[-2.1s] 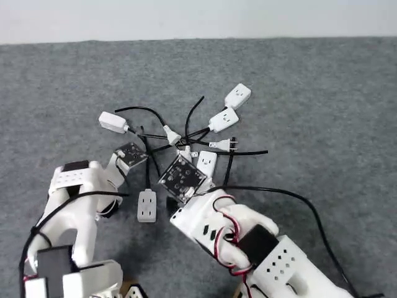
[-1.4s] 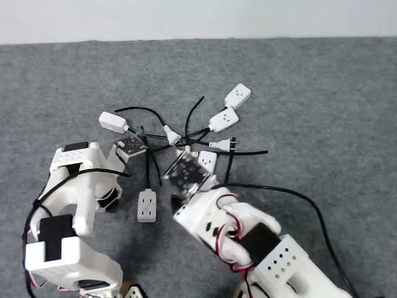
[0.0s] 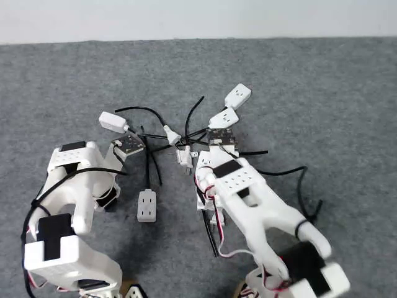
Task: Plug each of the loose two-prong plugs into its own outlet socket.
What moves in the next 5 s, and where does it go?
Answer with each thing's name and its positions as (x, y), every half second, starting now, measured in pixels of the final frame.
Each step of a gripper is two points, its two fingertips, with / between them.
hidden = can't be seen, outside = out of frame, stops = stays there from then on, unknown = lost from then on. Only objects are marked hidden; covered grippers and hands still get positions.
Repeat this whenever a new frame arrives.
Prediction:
white two-prong plug with black cord: (222, 190) (242, 187) (230, 187) (242, 187) (242, 187) (242, 187) (241, 188) (241, 188) (236, 198) (231, 205) (231, 205)
right gripper: (212, 203)/(227, 203) (212, 202)/(226, 202) (224, 200)/(236, 199) (240, 201)/(252, 197) (240, 201)/(252, 197) (240, 201)/(251, 197) (240, 201)/(251, 197) (240, 196)/(251, 191) (203, 196)/(204, 190) (174, 200)/(167, 192) (197, 209)/(203, 203)

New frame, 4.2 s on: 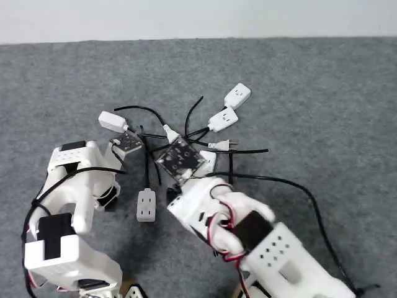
white two-prong plug with black cord: (231, 205) (231, 205) (231, 205) (232, 205) (233, 205) (252, 198) (300, 178) (322, 172) (319, 174) (317, 174) (313, 175)
right gripper: (179, 200)/(172, 192) (171, 200)/(164, 192) (215, 215)/(229, 209) (221, 219)/(235, 214) (227, 221)/(240, 218) (250, 215)/(258, 212) (299, 197)/(307, 195) (319, 192)/(328, 191) (319, 194)/(328, 191) (317, 194)/(325, 192) (311, 194)/(320, 193)

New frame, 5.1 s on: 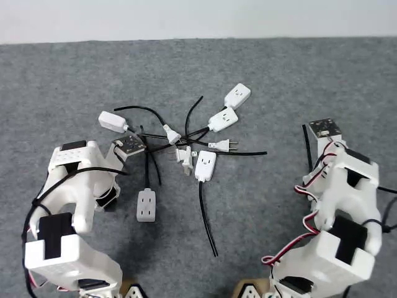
white two-prong plug with black cord: (311, 175) (306, 163) (177, 140) (143, 163) (146, 165) (148, 163) (150, 161) (152, 166) (154, 174) (155, 179) (154, 173)
left gripper: (102, 205)/(109, 209) (102, 206)/(109, 209) (102, 205)/(109, 209) (102, 207)/(108, 211) (99, 212)/(105, 217) (97, 211)/(103, 216) (94, 211)/(100, 215) (96, 213)/(102, 218) (99, 216)/(104, 221) (100, 217)/(105, 222) (94, 210)/(101, 214)
right gripper: (310, 194)/(319, 193) (303, 184)/(311, 183) (190, 178)/(198, 174) (154, 194)/(162, 189) (154, 194)/(162, 189) (151, 192)/(159, 188) (148, 190)/(156, 187) (150, 195)/(158, 191) (153, 200)/(161, 196) (154, 203)/(162, 198) (147, 195)/(155, 191)

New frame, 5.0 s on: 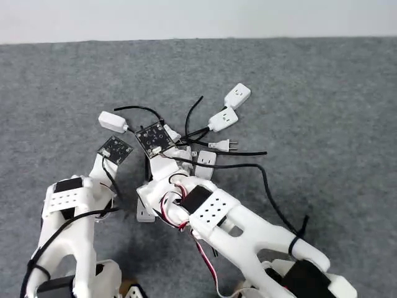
white two-prong plug with black cord: (154, 173) (145, 160) (150, 165) (179, 175) (191, 179) (192, 180) (192, 180) (186, 177) (175, 170) (161, 164) (142, 165)
left gripper: (94, 210)/(101, 214) (90, 208)/(97, 211) (90, 208)/(97, 211) (90, 208)/(97, 211) (90, 208)/(97, 211) (90, 208)/(97, 211) (89, 207)/(96, 210) (90, 204)/(96, 207) (90, 199)/(97, 202) (91, 197)/(98, 201) (94, 207)/(100, 212)
right gripper: (147, 195)/(155, 191) (146, 193)/(154, 189) (151, 196)/(159, 192) (180, 196)/(188, 192) (191, 197)/(201, 193) (192, 197)/(202, 194) (193, 198)/(202, 195) (187, 196)/(196, 192) (178, 192)/(187, 188) (167, 191)/(175, 186) (151, 196)/(159, 191)

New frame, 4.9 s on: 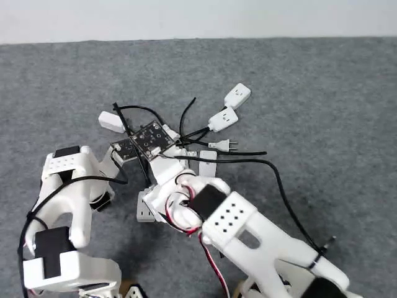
white two-prong plug with black cord: (140, 161) (149, 177) (151, 171) (149, 167) (150, 165) (152, 181) (151, 182) (149, 181) (146, 187) (146, 186) (165, 151)
white three-outlet socket with black cord: (146, 189) (146, 189) (146, 189) (146, 189) (146, 190) (146, 191) (147, 192) (147, 194) (146, 195) (147, 196) (172, 177)
left gripper: (94, 205)/(99, 210) (97, 215)/(102, 221) (89, 207)/(96, 210) (80, 197)/(87, 198) (79, 196)/(87, 198) (80, 197)/(87, 198) (80, 197)/(87, 198) (79, 196)/(86, 198) (63, 198)/(71, 198) (43, 200)/(51, 198) (44, 199)/(53, 197)
right gripper: (152, 196)/(159, 191) (149, 200)/(156, 195) (146, 195)/(154, 191) (145, 194)/(153, 191) (145, 196)/(153, 192) (149, 203)/(157, 199) (147, 207)/(158, 200) (143, 211)/(157, 200) (137, 222)/(154, 209) (138, 223)/(154, 210) (153, 203)/(169, 191)

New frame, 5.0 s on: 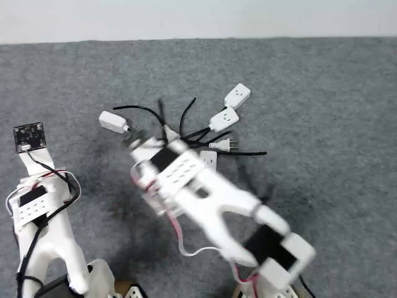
white two-prong plug with black cord: (165, 151) (286, 171) (359, 183) hidden hidden hidden hidden hidden hidden hidden hidden
white two-outlet socket with black cord: (209, 188) (209, 188) (209, 188) (207, 190) (206, 191) (199, 193) (189, 194) (169, 204) (154, 214) (150, 222) (148, 227)
left gripper: (44, 199)/(53, 197) (104, 183)/(119, 184) (148, 173)/(167, 175) (166, 171)/(187, 173) (185, 169)/(207, 171) (193, 168)/(213, 171) (188, 168)/(205, 173) (166, 176)/(184, 180) (147, 186)/(166, 189) (138, 193)/(158, 196) (133, 197)/(153, 200)
right gripper: (153, 203)/(169, 191) (272, 206)/(289, 203) (348, 207)/(365, 210) (360, 204)/(376, 210) (372, 202)/(387, 209) (378, 199)/(392, 208) (376, 198)/(390, 207) (375, 198)/(390, 207) (374, 197)/(388, 207) (372, 196)/(386, 206) (371, 196)/(385, 205)

